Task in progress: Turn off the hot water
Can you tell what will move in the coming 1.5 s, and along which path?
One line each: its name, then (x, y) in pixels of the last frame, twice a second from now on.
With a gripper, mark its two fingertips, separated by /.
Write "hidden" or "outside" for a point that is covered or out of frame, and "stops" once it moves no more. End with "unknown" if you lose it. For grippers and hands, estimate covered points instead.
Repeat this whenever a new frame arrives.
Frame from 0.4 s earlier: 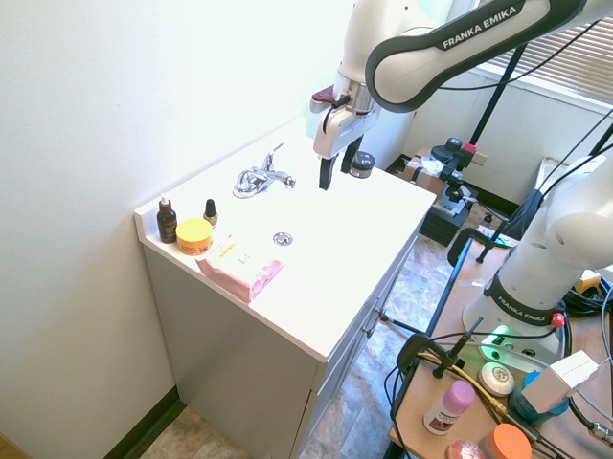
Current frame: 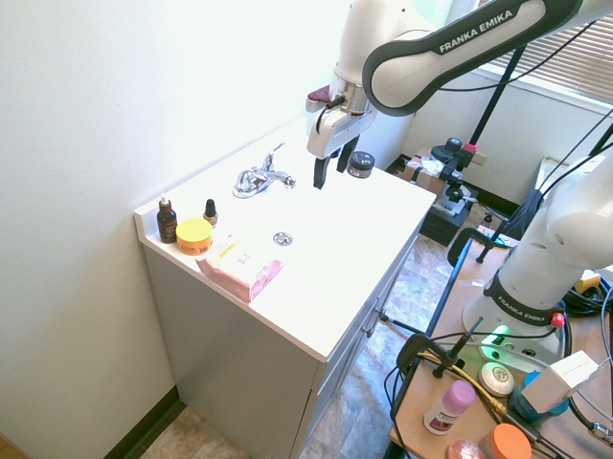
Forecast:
robot gripper: (318, 187)/(340, 171) (287, 169)/(315, 153) (277, 175)/(306, 159) (270, 181)/(298, 165)

